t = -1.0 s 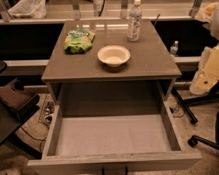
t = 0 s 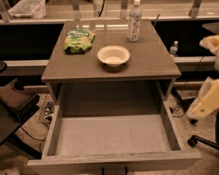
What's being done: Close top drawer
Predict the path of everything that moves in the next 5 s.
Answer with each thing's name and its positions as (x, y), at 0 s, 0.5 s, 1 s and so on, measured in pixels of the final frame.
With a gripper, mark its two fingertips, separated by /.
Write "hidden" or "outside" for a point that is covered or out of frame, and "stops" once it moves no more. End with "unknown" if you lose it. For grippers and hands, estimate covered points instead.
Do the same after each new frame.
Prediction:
gripper with yellow fingers: (190, 115)/(201, 43) (180, 130)/(188, 84) (171, 145)/(175, 125) (165, 156)/(166, 152) (165, 156)/(166, 152) (160, 147)/(162, 142) (163, 138)/(164, 133) (179, 158)/(181, 154) (183, 174)/(184, 170) (171, 172)/(172, 169) (159, 170)/(160, 167)

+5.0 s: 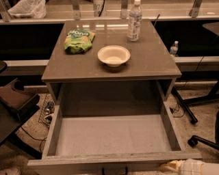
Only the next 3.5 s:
gray wooden drawer with black handle: (113, 131) (113, 124) (112, 118) (112, 114) (112, 108) (111, 104) (111, 100) (111, 98)
gripper with yellow fingers: (159, 170)/(160, 167) (153, 162)/(153, 159) (146, 155)/(147, 151) (141, 145)/(141, 142) (138, 140)/(138, 137) (134, 128)/(134, 125) (129, 116)/(129, 113) (127, 110)/(128, 108)

